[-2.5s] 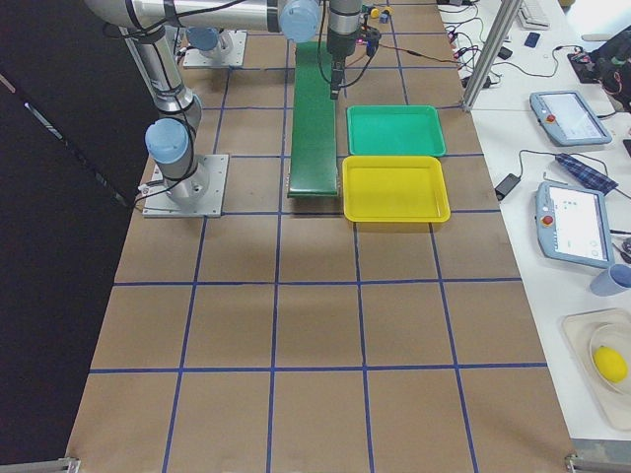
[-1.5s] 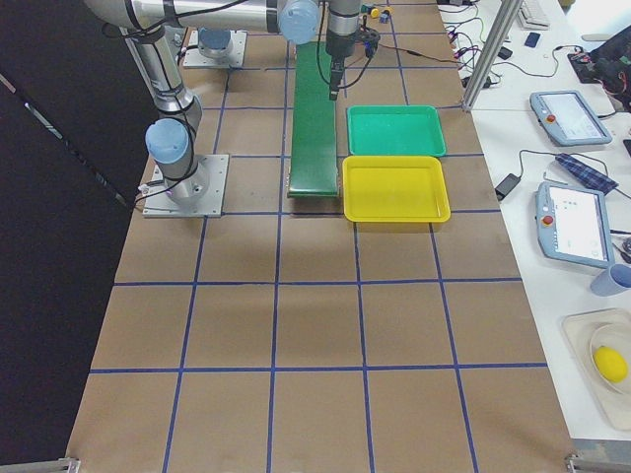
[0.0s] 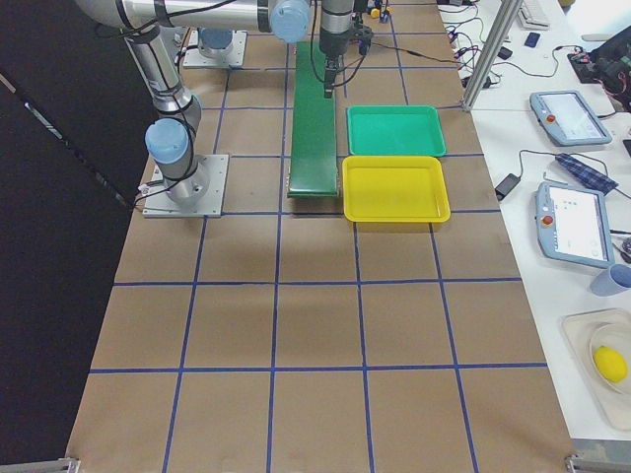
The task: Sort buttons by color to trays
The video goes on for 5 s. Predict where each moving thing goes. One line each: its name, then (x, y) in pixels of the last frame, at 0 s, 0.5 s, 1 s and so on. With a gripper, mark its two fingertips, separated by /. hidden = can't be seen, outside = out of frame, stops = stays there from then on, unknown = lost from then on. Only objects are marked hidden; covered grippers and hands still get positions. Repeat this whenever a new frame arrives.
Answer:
orange cylinder: hidden hidden hidden hidden (313, 49) (313, 51) (313, 53) (313, 56) (314, 58) (313, 61) (313, 64)
robot's left gripper: (350, 32)/(353, 41) (345, 30)/(347, 35) (331, 20)/(337, 26) (316, 32)/(324, 38) (308, 44)/(317, 50) (313, 33)/(328, 43) (327, 7)/(341, 16) outside outside/(349, 4) (345, 4)/(342, 11) (342, 6)/(340, 11)

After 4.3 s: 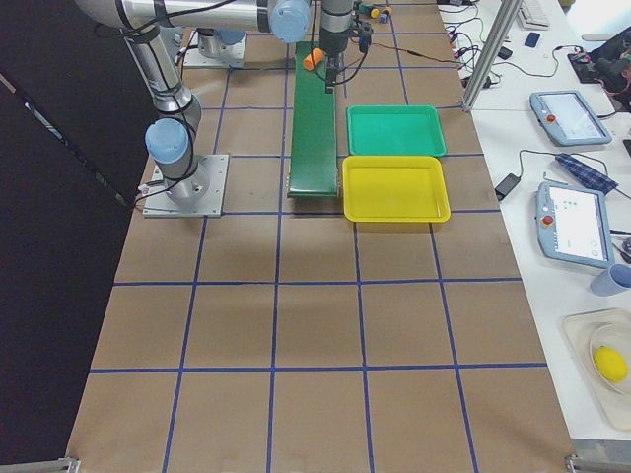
orange cylinder: (314, 59) (313, 62) (313, 66) (313, 68) (313, 71) (313, 74) (313, 77) (313, 80) (313, 83) (313, 86) (313, 89)
robot's left gripper: (348, 1)/(346, 9) (342, 5)/(340, 12) (343, 1)/(341, 6) outside/(342, 1) (336, 18)/(329, 21) (327, 31)/(317, 32) (328, 45)/(315, 48) (337, 24)/(317, 31) (343, 1)/(330, 10) outside/(335, 1) (340, 1)/(327, 7)

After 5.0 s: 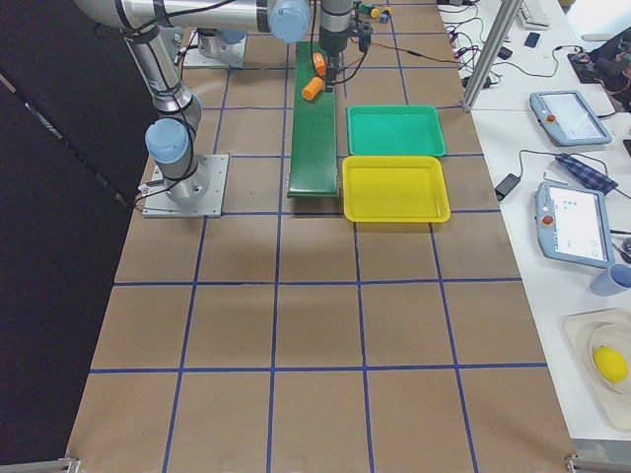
orange cylinder: (313, 89) (313, 92) (313, 95) (313, 98) (313, 101) (312, 104) (312, 107) (312, 111) (312, 114) (312, 118) (312, 121)
orange cylinder with white print: (319, 64) (317, 67) (315, 70) (314, 74) (314, 77) (314, 80) (314, 83) (314, 86) (314, 89) (314, 92) (314, 95)
robot's left gripper: (340, 0)/(327, 6) (337, 8)/(325, 12) (334, 7)/(328, 10) (333, 10)/(327, 13) (326, 24)/(319, 28) (321, 39)/(314, 43) (333, 25)/(318, 33) outside/(346, 3) outside (359, 1)/(347, 7) (356, 6)/(350, 9)

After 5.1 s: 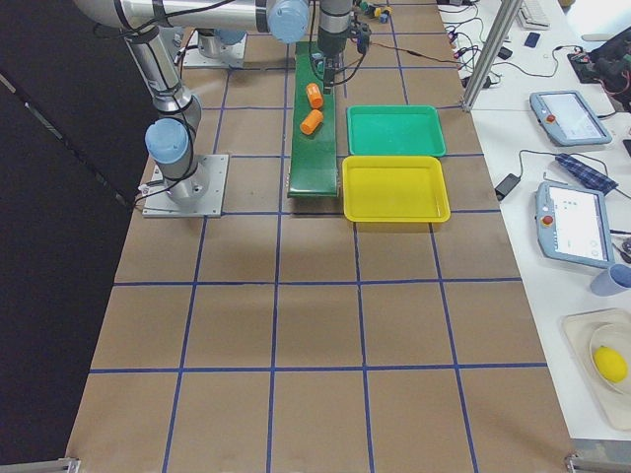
orange cylinder: (312, 122) (312, 126) (312, 129) (312, 133) (312, 137) (312, 141) (311, 145) (311, 148) (311, 152) (311, 156) (311, 161)
orange cylinder with white print: (314, 96) (314, 99) (314, 102) (314, 106) (314, 109) (314, 112) (314, 116) (315, 120) (315, 123) (315, 127) (315, 130)
green push button: (318, 61) (318, 65) (318, 68) (318, 70) (318, 73) (318, 76) (318, 79) (318, 82) (318, 86) (319, 89) (319, 93)
green push button: (366, 8) hidden hidden hidden hidden (318, 54) (318, 57) (319, 60) (319, 64) (320, 67) (320, 69)
yellow push button: (375, 12) (364, 9) (362, 9) (362, 10) (362, 10) (362, 10) (362, 10) (362, 10) (362, 10) (362, 10) hidden
robot's left gripper: (355, 5)/(350, 7) (347, 6)/(341, 8) (334, 19)/(327, 21) (323, 34)/(316, 37) (320, 45)/(310, 48) (339, 21)/(323, 28) outside outside (368, 1)/(361, 9) (363, 6)/(358, 14) (360, 9)/(355, 16)

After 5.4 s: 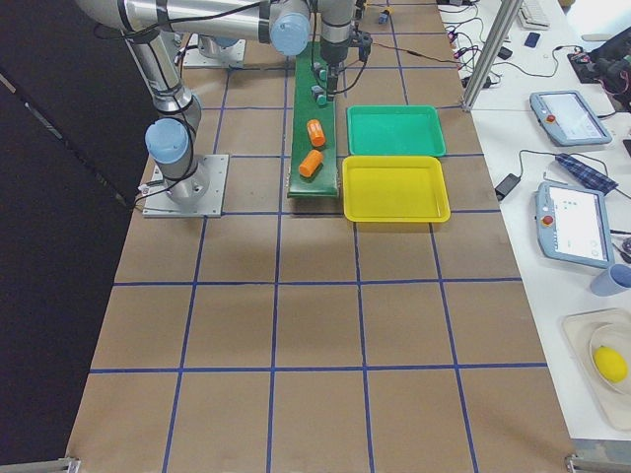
orange cylinder: (311, 164) (311, 167) (311, 171) (311, 175) (311, 179) (311, 182) (307, 196) (301, 213) (296, 230) (293, 235) (290, 235)
orange cylinder with white print: (315, 133) (315, 137) (315, 140) (315, 144) (315, 146) (315, 151) (315, 154) (315, 158) (315, 162) (315, 165) (315, 169)
green push button: (319, 96) (319, 99) (319, 102) (319, 105) (319, 109) (319, 112) (320, 115) (320, 119) (320, 122) (320, 125) (320, 128)
robot's left gripper: (359, 9)/(354, 16) (350, 6)/(347, 13) (334, 19)/(333, 28) (318, 36)/(319, 45) (317, 41)/(318, 51) (341, 17)/(342, 27) outside/(377, 10) (389, 3)/(386, 13) (387, 10)/(383, 20) (384, 15)/(380, 24) (377, 15)/(375, 21)
robot's right gripper: (331, 80)/(330, 100) (332, 87)/(330, 107) (325, 87)/(323, 107) (320, 88)/(318, 108) (320, 86)/(317, 106) (323, 89)/(312, 107) (328, 94)/(307, 106) (329, 96)/(307, 107) (340, 108)/(318, 118) (338, 117)/(317, 126) (334, 122)/(314, 131)

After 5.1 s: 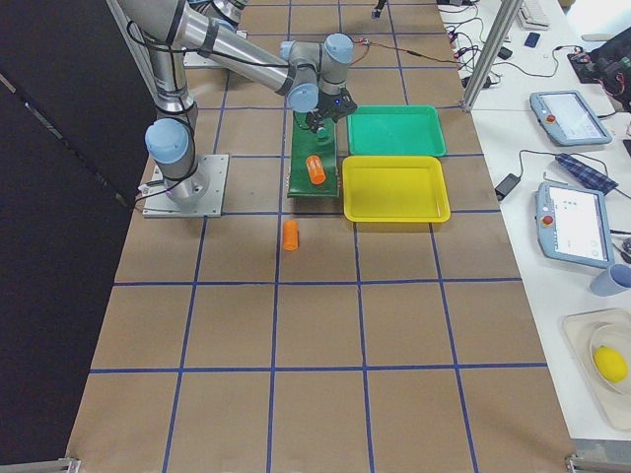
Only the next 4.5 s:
orange cylinder with white print: (315, 169) (315, 173) (315, 177) (315, 181) (315, 185) (318, 196) (323, 210) (327, 223) (329, 230) (329, 230)
green push button: (320, 129) (323, 130) (343, 129) (373, 128) (389, 134) stops
green push button: hidden hidden hidden (319, 109) (319, 113) (320, 116) (320, 120) (321, 124) (335, 127) (360, 132)
yellow push button: (377, 12) (356, 15) (339, 26) (326, 40) hidden hidden hidden hidden hidden hidden
robot's left gripper: (376, 13)/(374, 19) (361, 13)/(362, 20) (331, 25)/(333, 34) (320, 39)/(322, 48) (320, 40)/(322, 51) (331, 11)/(334, 22) outside outside stops
robot's right gripper: (333, 123)/(313, 132) (326, 129)/(315, 134) (337, 124)/(329, 129) (379, 117)/(371, 123) (382, 112)/(364, 125) (343, 102)/(324, 113) (328, 113)/(307, 122) (326, 120)/(307, 127) (330, 119)/(321, 123) (365, 110)/(356, 116)

